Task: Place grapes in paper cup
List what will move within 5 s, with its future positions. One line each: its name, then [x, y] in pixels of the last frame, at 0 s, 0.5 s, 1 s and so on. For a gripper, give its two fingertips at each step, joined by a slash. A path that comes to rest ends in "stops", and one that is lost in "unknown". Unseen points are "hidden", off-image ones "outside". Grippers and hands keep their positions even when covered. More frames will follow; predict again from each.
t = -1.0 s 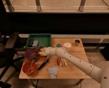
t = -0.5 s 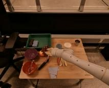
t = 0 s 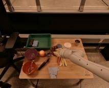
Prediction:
bunch of dark red grapes: [54, 51] [55, 51] [56, 53] [62, 55] [70, 57] [76, 55] [76, 56] [80, 50] [83, 44] [79, 40] [71, 39]
robot's right gripper: [56, 50]/[56, 50] [58, 51]/[58, 50] [58, 51]/[58, 51] [64, 54]/[64, 54] [72, 57]/[73, 57] [78, 55]/[79, 55] [78, 55]/[79, 55] [83, 50]/[84, 50] [85, 44]/[86, 44] [81, 40]/[82, 39] [74, 38]/[74, 38]

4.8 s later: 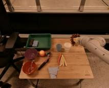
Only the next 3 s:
bunch of dark red grapes: [74, 39] [67, 39] [65, 38] [67, 38] [68, 40] [69, 44] [69, 42]
robot's right gripper: [77, 39]/[77, 38] [70, 38]/[70, 38] [67, 37]/[68, 37] [69, 37]/[70, 37] [68, 39]/[73, 38] [68, 41]/[76, 39] [68, 43]/[76, 41]

